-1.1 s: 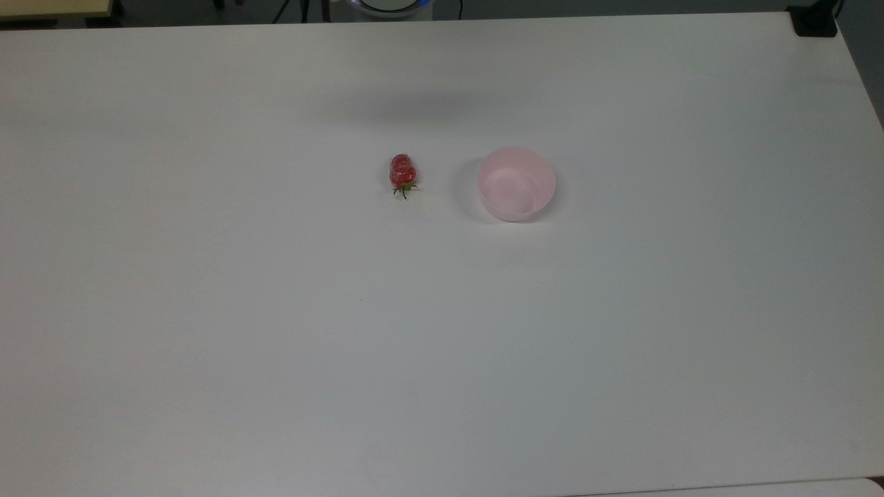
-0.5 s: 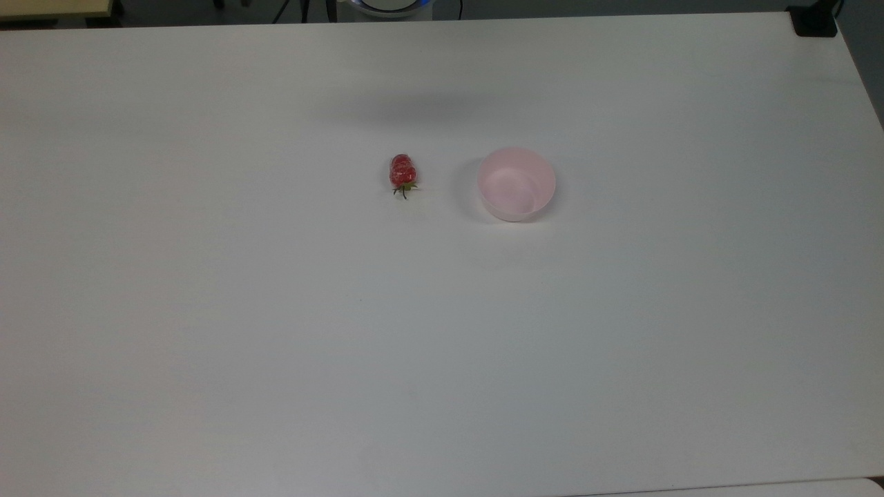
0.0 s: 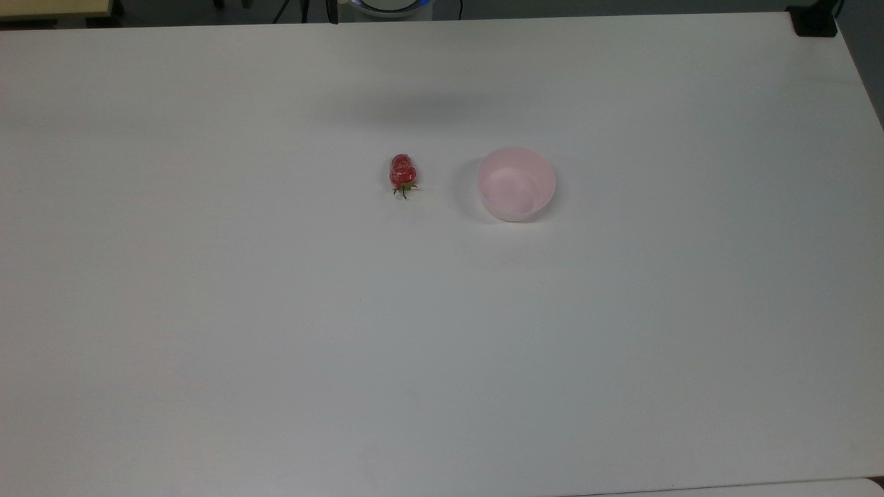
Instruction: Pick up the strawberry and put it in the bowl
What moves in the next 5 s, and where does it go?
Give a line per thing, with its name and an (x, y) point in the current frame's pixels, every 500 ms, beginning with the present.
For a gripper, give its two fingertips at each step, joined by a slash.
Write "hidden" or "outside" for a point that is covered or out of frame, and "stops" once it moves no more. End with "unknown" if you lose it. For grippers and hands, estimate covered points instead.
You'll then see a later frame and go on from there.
red strawberry: (403, 175) (403, 175) (403, 175) (403, 175) (406, 176) (412, 173) (450, 164) (491, 167) (500, 184) stops
black two-finger gripper: (247, 8)/(334, 23) (259, 40)/(344, 40) (295, 90)/(364, 79) (350, 136)/(412, 131) (382, 167)/(425, 165) (398, 178)/(428, 177) (434, 171)/(465, 170) (468, 169)/(511, 168) (464, 172)/(531, 174) (397, 91)/(474, 100) outside

